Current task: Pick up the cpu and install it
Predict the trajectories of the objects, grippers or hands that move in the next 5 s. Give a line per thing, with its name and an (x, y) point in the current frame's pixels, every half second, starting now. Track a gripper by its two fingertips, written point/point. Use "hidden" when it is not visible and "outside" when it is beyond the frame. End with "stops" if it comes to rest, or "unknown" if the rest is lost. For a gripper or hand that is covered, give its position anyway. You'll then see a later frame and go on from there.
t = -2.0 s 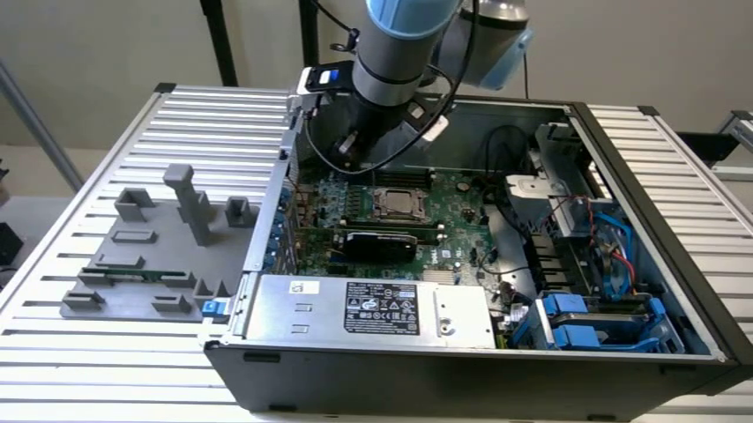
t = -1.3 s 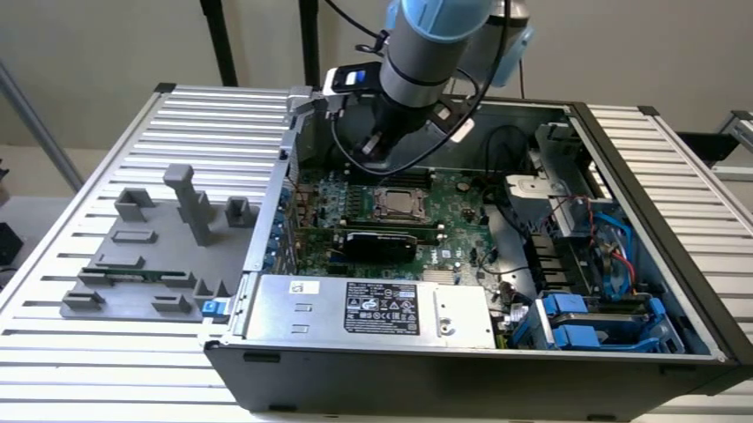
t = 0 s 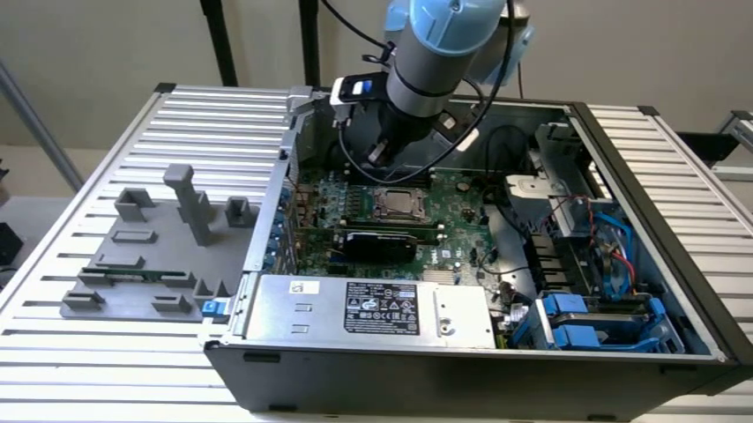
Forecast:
gripper: (386, 162)/(386, 162) (385, 166)/(385, 166) (384, 170)/(384, 170) (383, 174)/(383, 173) stops

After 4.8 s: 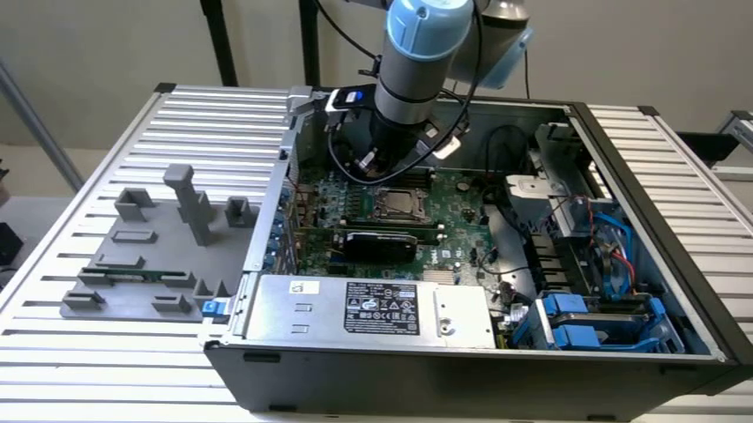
metal CPU socket lever: (374, 179) (374, 179) (375, 179) (375, 179) (376, 179) (378, 180) (381, 181) (384, 182) (388, 183) stops
gripper: (382, 177)/(383, 177) (382, 177)/(383, 177) (382, 179)/(382, 179) (382, 180)/(383, 180) (383, 180)/(383, 180) (383, 180)/(383, 180) (385, 181)/(385, 181) (388, 182)/(388, 181) (391, 182)/(391, 182) (394, 183)/(395, 183) (398, 184)/(398, 184)

